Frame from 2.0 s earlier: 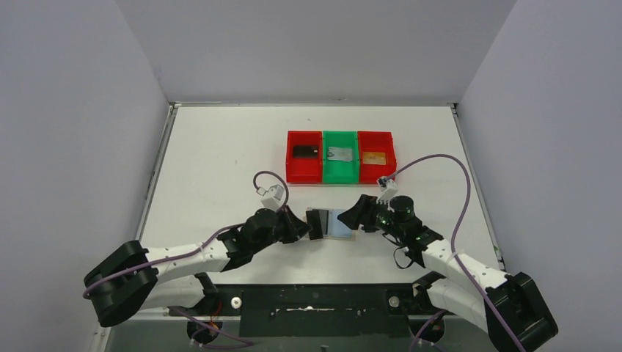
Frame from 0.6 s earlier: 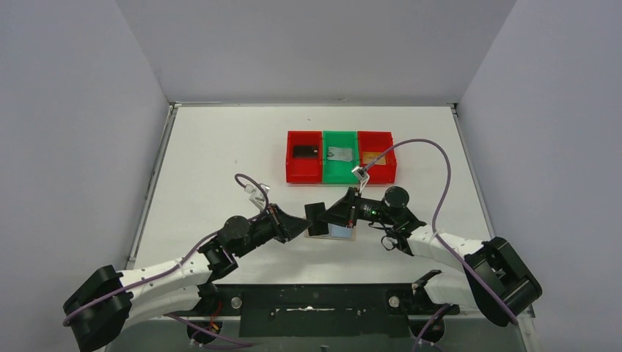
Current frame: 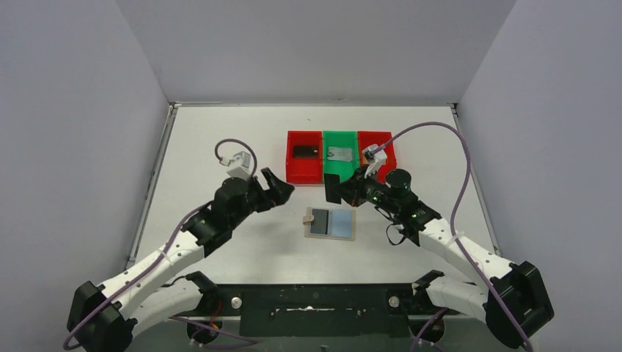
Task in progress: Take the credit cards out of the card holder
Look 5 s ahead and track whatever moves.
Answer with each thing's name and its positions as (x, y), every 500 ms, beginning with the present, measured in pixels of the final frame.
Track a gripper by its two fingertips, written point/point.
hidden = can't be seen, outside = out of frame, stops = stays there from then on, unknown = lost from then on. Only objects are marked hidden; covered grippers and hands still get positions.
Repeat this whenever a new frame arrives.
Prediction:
black credit card: (332, 189) (323, 172) hidden hidden hidden hidden hidden hidden hidden (308, 152) (308, 152)
left gripper: (266, 169)/(294, 189) (229, 159)/(251, 185) (221, 163)/(241, 193) (214, 166)/(236, 195) (214, 166)/(236, 195) (214, 166)/(236, 195) (214, 166)/(236, 195) (216, 166)/(238, 196) (218, 166)/(239, 196) (218, 166)/(239, 196) (224, 167)/(242, 198)
right gripper: (337, 187)/(340, 192) (322, 170)/(326, 175) (310, 161)/(313, 166) (302, 156)/(304, 161) (298, 153)/(301, 158) (298, 151)/(300, 156) (298, 153)/(300, 158) (298, 153)/(300, 160) (297, 152)/(299, 162) (306, 148)/(315, 162) (337, 205)/(348, 215)

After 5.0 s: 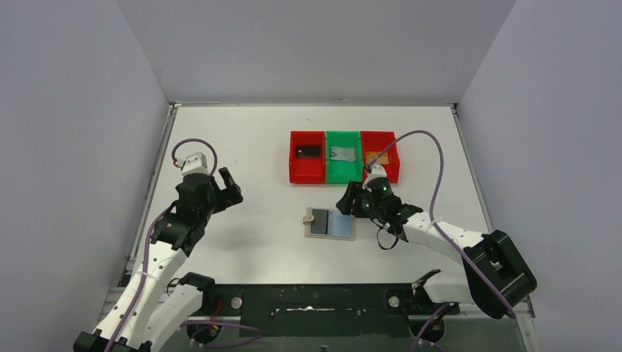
left gripper: (224, 167)/(242, 198) (236, 169)/(255, 195) (239, 171)/(256, 197) (241, 172)/(258, 197) (277, 180)/(289, 207) (323, 190)/(329, 219) (326, 200)/(330, 222) (318, 207)/(321, 224) (314, 211)/(317, 225) stops
right gripper: (337, 205)/(348, 215) (322, 216)/(335, 223) (302, 216)/(318, 222) (301, 217)/(315, 224) (324, 213)/(336, 223) (355, 207)/(364, 221) (350, 211)/(360, 224) (339, 215)/(351, 225) (330, 218)/(343, 226) (327, 220)/(337, 227) (327, 222)/(333, 227)

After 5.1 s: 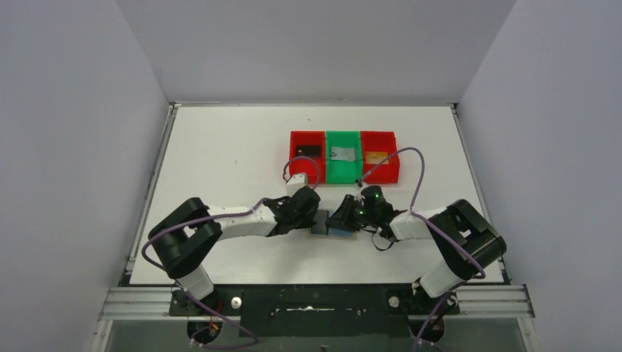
tan card holder with blue sleeves: (330, 224) (332, 224) (333, 224) (334, 225) (333, 227) (332, 229) (331, 232) (329, 235) stops
black credit card: (321, 222) (324, 222) (327, 223) (328, 224) (328, 226) (327, 228) (326, 231) (325, 234) stops
left gripper: (315, 212)/(314, 227) (315, 213)/(315, 227) (315, 213)/(316, 227) (315, 214)/(317, 228) (313, 216)/(315, 231) (312, 218)/(314, 234) (311, 220)/(313, 236) (310, 222)/(312, 237) (312, 224)/(314, 239) (317, 228)/(317, 242) (318, 228)/(318, 242)

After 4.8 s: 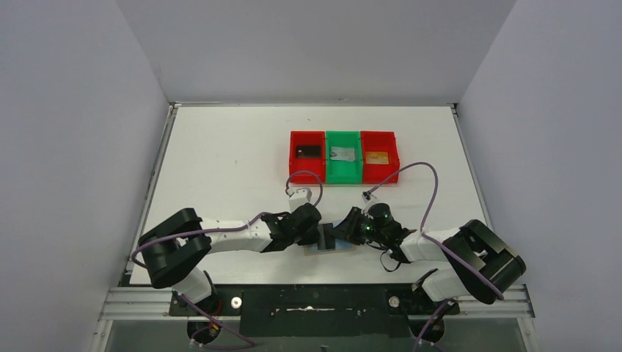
black credit card: (327, 236) (327, 236) (332, 226) (338, 216) (336, 197) (322, 171) hidden hidden hidden hidden hidden
left gripper: (318, 228)/(318, 242) (318, 228)/(318, 242) (297, 207)/(303, 228) (277, 186)/(288, 213) (250, 171)/(265, 203) (225, 168)/(242, 199) (212, 164)/(232, 195) stops
right gripper: (332, 231)/(336, 236) (332, 231)/(335, 235) (338, 223)/(341, 228) (343, 215)/(346, 220) (341, 199)/(344, 203) (324, 172)/(328, 176) (306, 155)/(310, 160) (299, 153)/(302, 158) (298, 158)/(300, 163) (297, 160)/(299, 166) (296, 160)/(298, 168)

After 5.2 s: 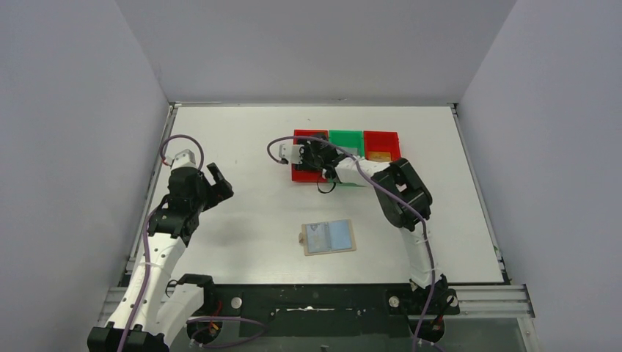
left gripper: (211, 163)/(232, 193) (211, 163)/(232, 193) (211, 163)/(232, 193) (211, 163)/(232, 193) (210, 163)/(231, 193) (213, 163)/(233, 193) (214, 163)/(234, 193) (214, 163)/(235, 193) (224, 167)/(244, 197) (281, 191)/(303, 219) (295, 206)/(312, 233)
right gripper: (296, 159)/(298, 168) (299, 154)/(308, 167) (311, 171)/(318, 191) (328, 196)/(324, 226) (307, 212)/(308, 243) (302, 217)/(303, 243) (301, 223)/(303, 239) (309, 226)/(313, 237) (315, 228)/(322, 235) stops

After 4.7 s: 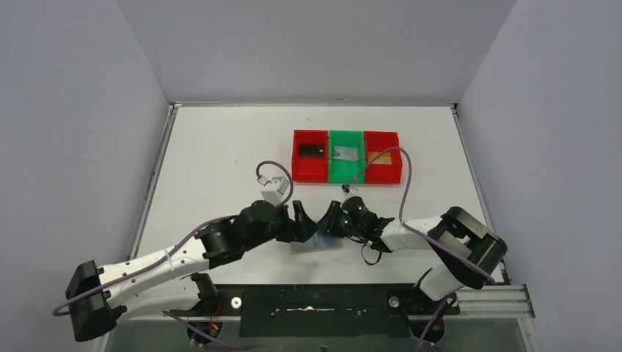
left gripper: (297, 201)/(317, 229) (293, 209)/(309, 235) (285, 217)/(298, 243) (280, 222)/(293, 247) (277, 224)/(291, 248) (276, 224)/(290, 248) (278, 222)/(292, 244) (281, 219)/(296, 239) (288, 211)/(306, 233) (291, 208)/(309, 230) (294, 205)/(313, 229)
right gripper: (316, 227)/(323, 233) (314, 226)/(321, 235) (305, 225)/(313, 236) (299, 215)/(301, 241) (296, 216)/(297, 242) (292, 217)/(295, 243) (299, 222)/(304, 239) (305, 227)/(312, 235) (308, 226)/(314, 232) (310, 226)/(317, 232) (313, 225)/(320, 231)

